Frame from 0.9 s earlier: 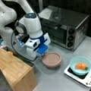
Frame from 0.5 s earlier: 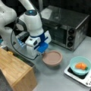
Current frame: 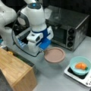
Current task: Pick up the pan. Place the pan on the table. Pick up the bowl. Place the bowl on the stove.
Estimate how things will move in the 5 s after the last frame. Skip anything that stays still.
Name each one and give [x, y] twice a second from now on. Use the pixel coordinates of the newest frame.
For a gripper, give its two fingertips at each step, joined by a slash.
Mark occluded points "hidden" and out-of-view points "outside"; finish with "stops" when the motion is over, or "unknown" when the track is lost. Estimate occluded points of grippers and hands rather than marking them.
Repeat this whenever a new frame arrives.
pink pan with white handle: [53, 54] [54, 50] [55, 46] [55, 42] [56, 44] [56, 51] [58, 58] [59, 66] [60, 75] [62, 83] [64, 88]
gripper: [43, 51]/[45, 49] [44, 48]/[46, 46] [43, 40]/[45, 39] [44, 37]/[46, 36] [43, 37]/[46, 35] [43, 45]/[45, 43] [44, 53]/[46, 50] [45, 58]/[47, 56] [46, 68]/[48, 65] [47, 76]/[49, 74] [50, 84]/[52, 81]

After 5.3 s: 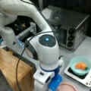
pink pan with white handle: [64, 89] [63, 89] [62, 89] [62, 89] stops
gripper: [51, 86]/[53, 83] [52, 89]/[54, 87] outside/[54, 89] outside/[55, 89] outside/[57, 86] outside/[58, 84] [47, 84]/[56, 74] [45, 67]/[54, 58] [44, 52]/[53, 43] [46, 48]/[54, 39] unknown

